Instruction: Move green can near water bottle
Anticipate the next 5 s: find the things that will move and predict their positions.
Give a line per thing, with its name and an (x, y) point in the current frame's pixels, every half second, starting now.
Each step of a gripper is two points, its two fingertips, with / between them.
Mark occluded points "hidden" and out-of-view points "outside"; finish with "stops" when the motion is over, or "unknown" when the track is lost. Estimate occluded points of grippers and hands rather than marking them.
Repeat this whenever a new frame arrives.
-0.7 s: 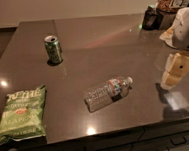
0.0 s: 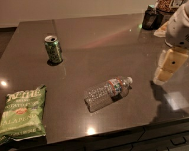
robot gripper: (158, 83)/(155, 34) (135, 74)/(136, 29) (112, 65)/(118, 24) (95, 63)/(104, 25) (81, 62)/(90, 26) (66, 62)/(75, 28) (56, 60)/(64, 29) (49, 58)/(58, 29) (46, 56)/(54, 31) (45, 52)/(52, 36) (48, 49)/(54, 39)

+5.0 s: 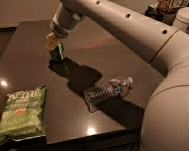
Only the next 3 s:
green soda can: (56, 48) (69, 47) (81, 49) (92, 53) (98, 57) (103, 62) (105, 66)
robot gripper: (48, 49)/(54, 39) (62, 48)/(68, 38) (76, 51)/(81, 40) (87, 55)/(92, 43) (94, 59)/(99, 46) (100, 65)/(105, 51) (103, 70)/(107, 54)

